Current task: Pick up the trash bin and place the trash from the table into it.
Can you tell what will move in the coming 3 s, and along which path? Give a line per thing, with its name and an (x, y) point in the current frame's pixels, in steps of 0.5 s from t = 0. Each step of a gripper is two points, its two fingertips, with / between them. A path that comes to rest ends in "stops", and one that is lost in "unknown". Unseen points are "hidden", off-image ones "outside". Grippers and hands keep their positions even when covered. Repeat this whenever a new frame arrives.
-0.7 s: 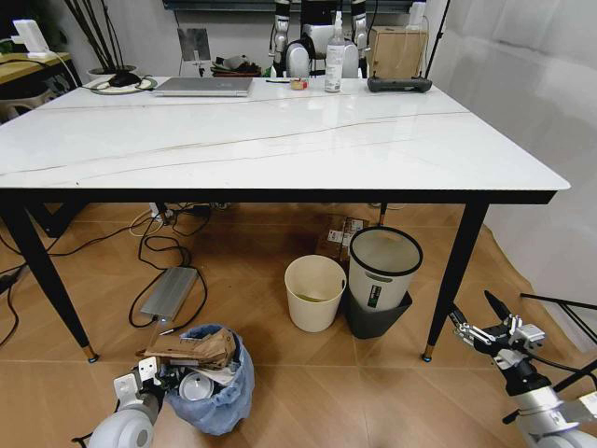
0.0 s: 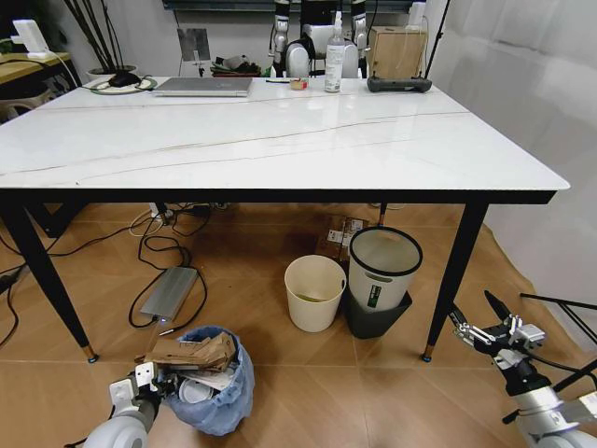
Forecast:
robot's left gripper: (163, 375)/(175, 371) (157, 382)/(170, 378) (156, 383)/(175, 377) (150, 391)/(185, 383) (163, 355)/(203, 354) (173, 305)/(215, 313) (174, 310)/(217, 320)

